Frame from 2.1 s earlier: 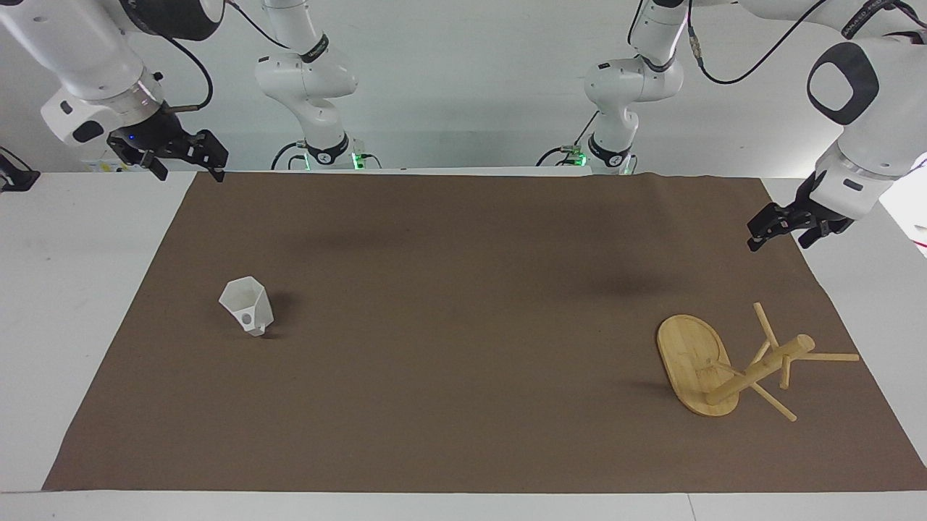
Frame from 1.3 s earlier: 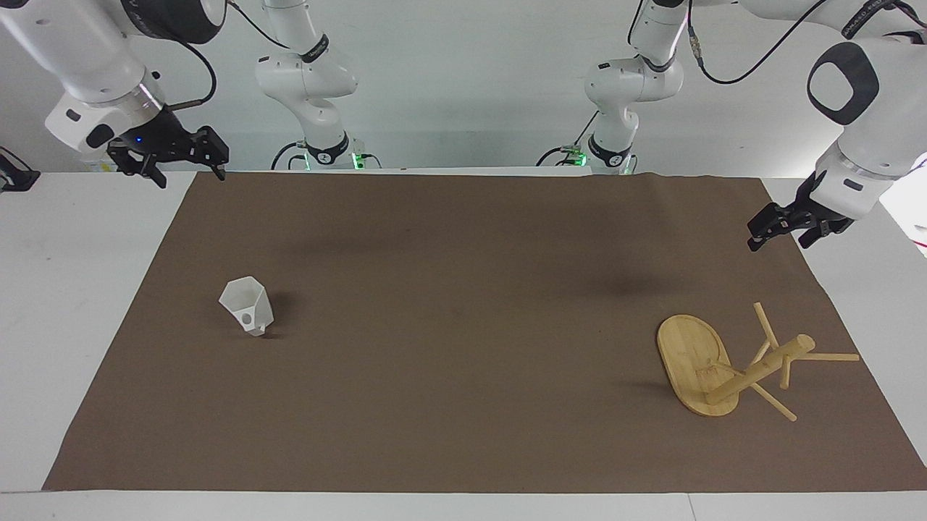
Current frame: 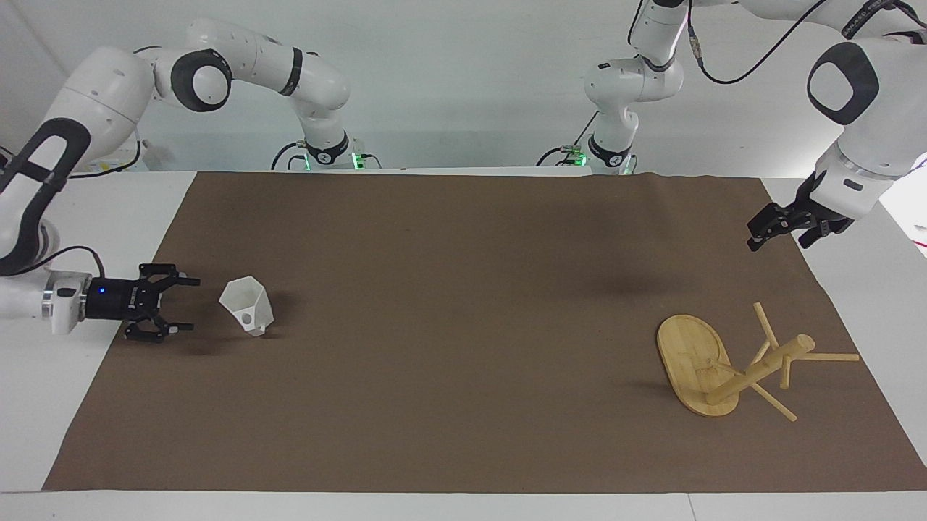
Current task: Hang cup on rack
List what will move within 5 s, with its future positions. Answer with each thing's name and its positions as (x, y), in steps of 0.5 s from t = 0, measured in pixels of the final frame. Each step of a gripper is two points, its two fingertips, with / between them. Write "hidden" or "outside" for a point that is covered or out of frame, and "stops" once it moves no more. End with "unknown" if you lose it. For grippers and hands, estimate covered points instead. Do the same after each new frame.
white faceted cup: (248, 305) (248, 305) (248, 305) (248, 305) (252, 300) (254, 299) (259, 297) (264, 297) (302, 313) (376, 324) (460, 325)
robot's left gripper: (755, 247)/(803, 244) (755, 247)/(803, 244) (755, 247)/(803, 244) (755, 247)/(803, 244) (755, 247)/(803, 244) (755, 247)/(803, 244) (744, 227)/(789, 224) (744, 227)/(789, 224) (667, 239)/(709, 227) (577, 255)/(611, 236) (534, 300)/(566, 276)
robot's right gripper: (195, 326)/(200, 285) (203, 324)/(208, 288) (231, 327)/(234, 292) (246, 325)/(248, 291) (258, 321)/(258, 287) (262, 322)/(263, 288) (276, 316)/(276, 284) (283, 314)/(282, 286) (312, 331)/(317, 298) (394, 356)/(402, 321) (470, 352)/(480, 317)

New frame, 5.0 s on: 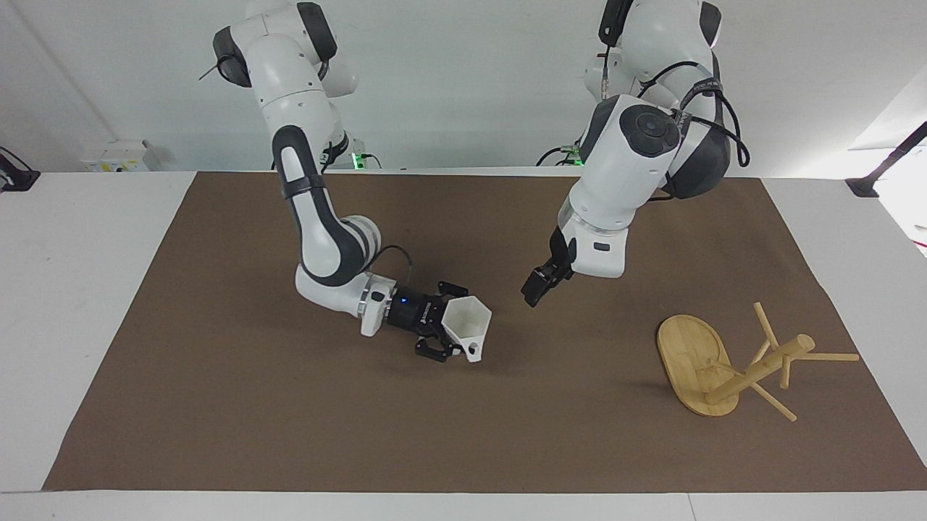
white faceted cup: (466, 326) (499, 315) (498, 317) (501, 317) (502, 316) (506, 320) (594, 327) (664, 322) (683, 332) (689, 348) (698, 354)
robot's left gripper: (532, 302)/(564, 278) (527, 301)/(561, 276) (510, 301)/(544, 277) (506, 308)/(532, 289) (514, 301)/(516, 300) (514, 303)/(516, 302) (595, 313)/(595, 312) (681, 303)/(682, 302) (686, 305)/(687, 305) (695, 332)/(696, 331) (701, 336)/(701, 336)
robot's right gripper: (477, 350)/(487, 316) (507, 339)/(517, 306) (504, 342)/(514, 310) (507, 341)/(517, 308) (511, 338)/(520, 306) (499, 346)/(512, 307) (405, 368)/(420, 327) (295, 331)/(304, 288) (225, 254)/(253, 212) (192, 196)/(240, 172) (178, 179)/(231, 170)

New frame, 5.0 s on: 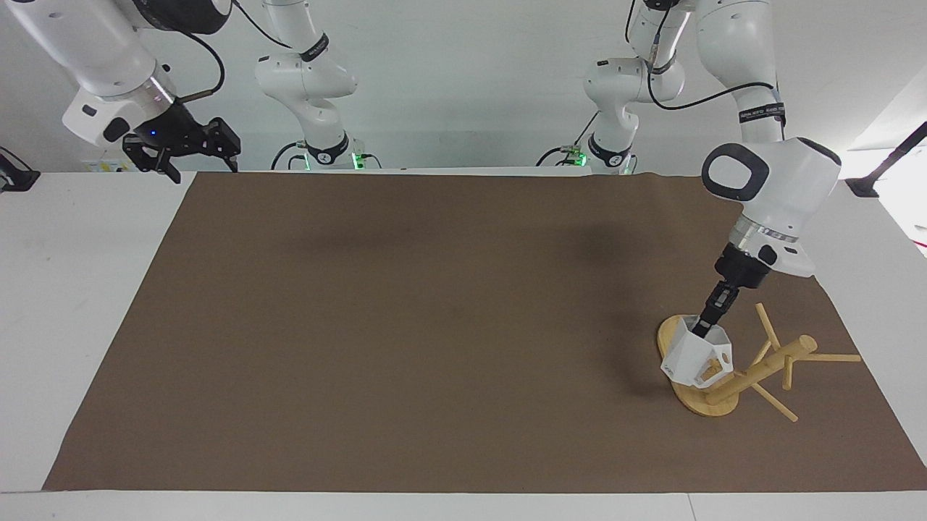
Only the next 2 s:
white faceted cup: (697, 353) (717, 360) (714, 384) (713, 376) (713, 376)
robot's left gripper: (701, 336)/(701, 336) (724, 337)/(725, 334) (720, 336)/(723, 318) (725, 302)/(745, 283) (752, 233)/(788, 222)

